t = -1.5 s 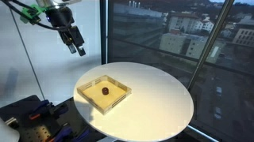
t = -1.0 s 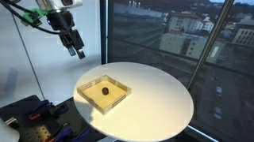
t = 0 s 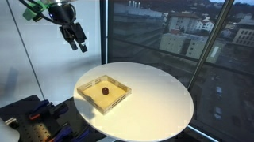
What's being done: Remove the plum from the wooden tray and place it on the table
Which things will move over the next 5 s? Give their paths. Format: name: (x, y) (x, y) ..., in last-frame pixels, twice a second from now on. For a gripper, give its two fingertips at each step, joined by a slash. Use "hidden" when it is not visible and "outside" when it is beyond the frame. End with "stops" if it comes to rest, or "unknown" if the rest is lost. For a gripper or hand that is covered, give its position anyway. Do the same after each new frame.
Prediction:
gripper: (85, 53)/(76, 51) (85, 50)/(76, 48) (89, 44)/(79, 43) (90, 40)/(80, 37) (90, 36)/(81, 33) (91, 35)/(81, 31) (94, 36)/(84, 32) (96, 39)/(87, 35) (99, 42)/(90, 38) (102, 46)/(93, 42) (104, 48)/(95, 44)

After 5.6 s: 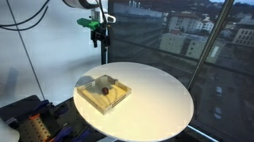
gripper: (105, 52)/(96, 48) (105, 55)/(97, 51) (106, 59)/(98, 54) (108, 63)/(100, 58) (109, 67)/(101, 62) (110, 70)/(102, 66) (110, 74)/(102, 70) (110, 78)/(103, 74) (111, 81)/(103, 76) stops

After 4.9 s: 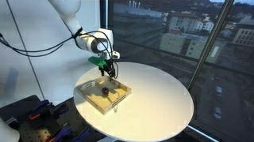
gripper: (111, 81)/(103, 76) (110, 82)/(103, 77) (111, 84)/(103, 79) (111, 87)/(103, 82) (110, 89)/(103, 84) (110, 91)/(103, 86) (110, 92)/(104, 87) (109, 91)/(105, 89) (109, 91)/(105, 88) (109, 90)/(105, 87) (109, 88)/(105, 85)

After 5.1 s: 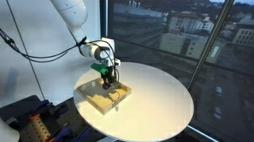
dark red plum: (106, 86) (106, 83) (107, 79) (107, 76) (110, 76) (114, 78) (120, 81) (124, 85) (128, 88) (131, 91) (131, 93)
gripper: (110, 87)/(105, 84) (111, 83)/(106, 81) (111, 80)/(106, 78) (112, 76)/(107, 74) (114, 77)/(109, 74) (118, 79)/(113, 76) (123, 82)/(119, 79) (129, 86)/(124, 82) (133, 89)/(128, 86) (136, 93)/(133, 89) (136, 95)/(134, 91)

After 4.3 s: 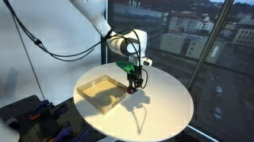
dark red plum: (131, 90) (131, 92) (132, 94) (132, 97) (132, 99) (133, 101) (133, 103) (133, 105) (134, 106) (135, 107) (145, 106)
gripper: (135, 92)/(131, 88) (137, 94)/(133, 90) (136, 97)/(134, 92) (135, 99)/(134, 94) (135, 102)/(133, 97) (136, 104)/(135, 99) (136, 106)/(135, 101) (136, 107)/(135, 102) (138, 109)/(136, 104) (138, 110)/(137, 105) (139, 110)/(136, 102)

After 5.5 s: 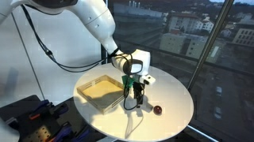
dark red plum: (158, 110) (158, 117) (164, 121) (161, 117) (161, 115) (163, 117) (165, 120) (162, 118) (162, 118) (164, 120) (162, 118)
gripper: (138, 107)/(135, 99) (136, 100)/(133, 92) (133, 94)/(130, 87) (130, 89)/(126, 82) (128, 85)/(124, 78) (125, 81)/(120, 75) (121, 77)/(115, 71) (116, 73)/(110, 68) (114, 72)/(107, 67) stops

